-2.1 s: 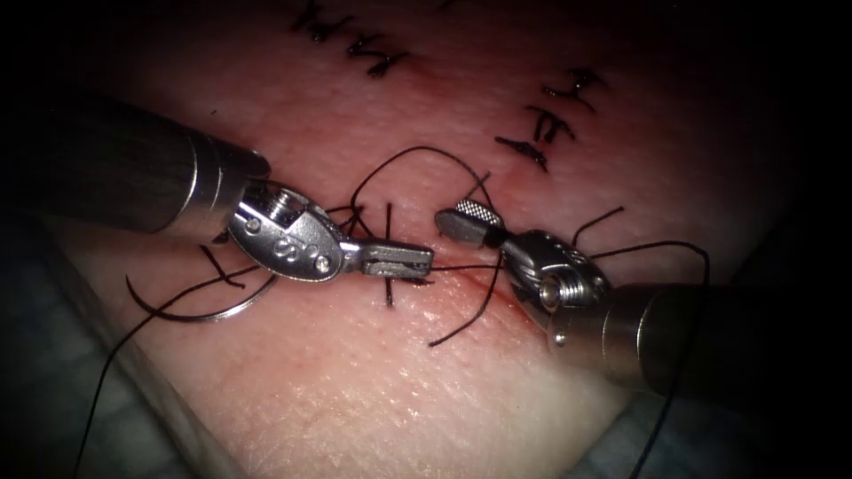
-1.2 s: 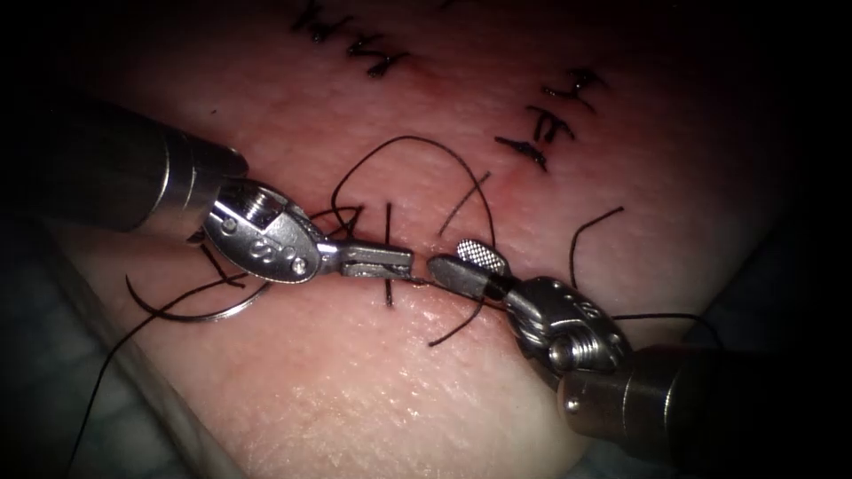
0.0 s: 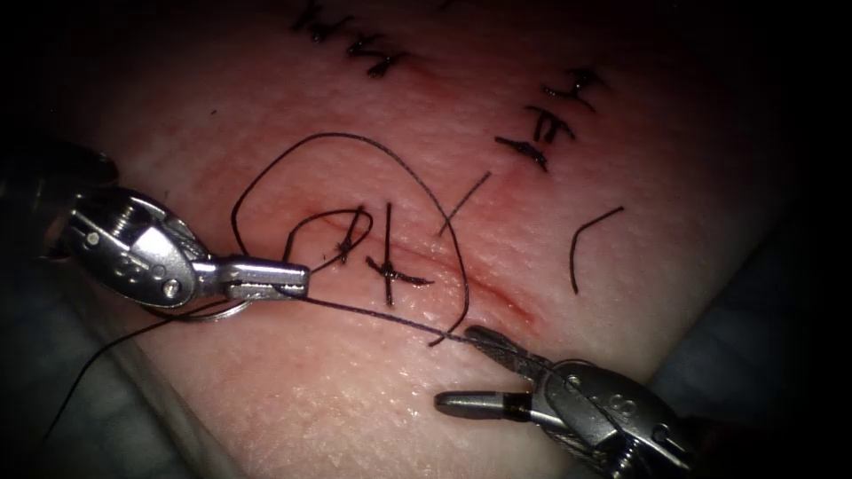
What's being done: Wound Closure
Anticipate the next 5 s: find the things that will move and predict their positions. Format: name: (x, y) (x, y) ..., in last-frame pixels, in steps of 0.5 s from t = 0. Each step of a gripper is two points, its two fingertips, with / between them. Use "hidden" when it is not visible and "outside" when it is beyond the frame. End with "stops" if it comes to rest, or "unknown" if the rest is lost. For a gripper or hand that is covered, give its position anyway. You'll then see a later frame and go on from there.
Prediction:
black suture thread: (426, 273) (399, 273) (372, 273) (367, 276) (370, 281) (392, 278) (423, 281) (459, 291) (458, 295) (467, 294) (481, 293)
left gripper: (309, 274)/(306, 291) (326, 347)/(321, 366) (343, 419)/(335, 441) (341, 399)/(332, 424) (334, 342)/(325, 367) (320, 297)/(310, 320) (355, 295)/(346, 314) (422, 314)/(412, 333) (455, 333)/(442, 353) (447, 289)/(435, 308) (432, 229)/(422, 248)
right gripper: (437, 402)/(467, 331) (441, 268)/(459, 225) (446, 135)/(452, 118) (403, 133)/(406, 123) (346, 193)/(347, 182) (332, 218)/(333, 208) (327, 206)/(329, 187) (331, 196)/(339, 143) (325, 207)/(337, 134) (334, 250)/(339, 173) (347, 300)/(344, 221)

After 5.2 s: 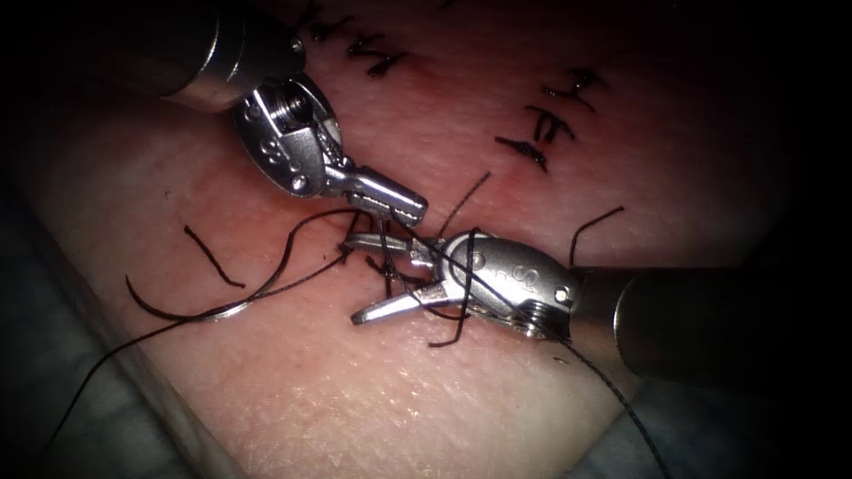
black suture thread: (486, 293) (488, 294) (490, 295) (487, 292) (486, 291) (488, 299) (487, 306) (499, 313) (502, 317) (508, 297) (513, 282)
left gripper: (426, 205)/(417, 224) (417, 199)/(409, 217) (409, 193)/(402, 210) (404, 203)/(398, 221) (415, 226)/(409, 243) (443, 269)/(436, 286) (467, 310)/(461, 327) (473, 313)/(470, 331) (467, 289)/(465, 306) (478, 264)/(475, 280) (486, 241)/(483, 257)
right gripper: (353, 319)/(346, 241) (369, 327)/(357, 248) (385, 335)/(367, 255) (416, 273)/(413, 191) (417, 248)/(420, 170) (418, 257)/(417, 179) (411, 249)/(423, 184) (415, 232)/(443, 193) (417, 250)/(463, 209) (435, 229)/(480, 203) (450, 210)/(491, 200)

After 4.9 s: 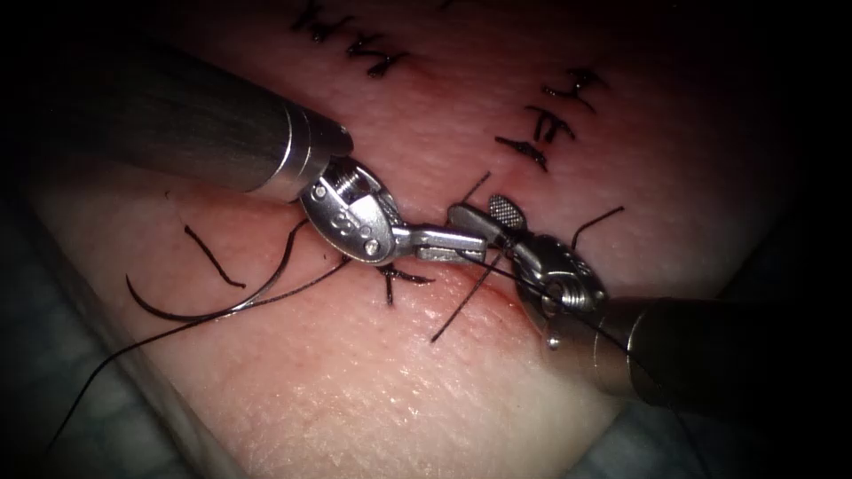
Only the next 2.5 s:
right gripper: (450, 212)/(493, 198) (436, 199)/(476, 188) (442, 193)/(466, 184) (440, 192)/(455, 184) (434, 192)/(444, 184) (430, 192)/(437, 184)

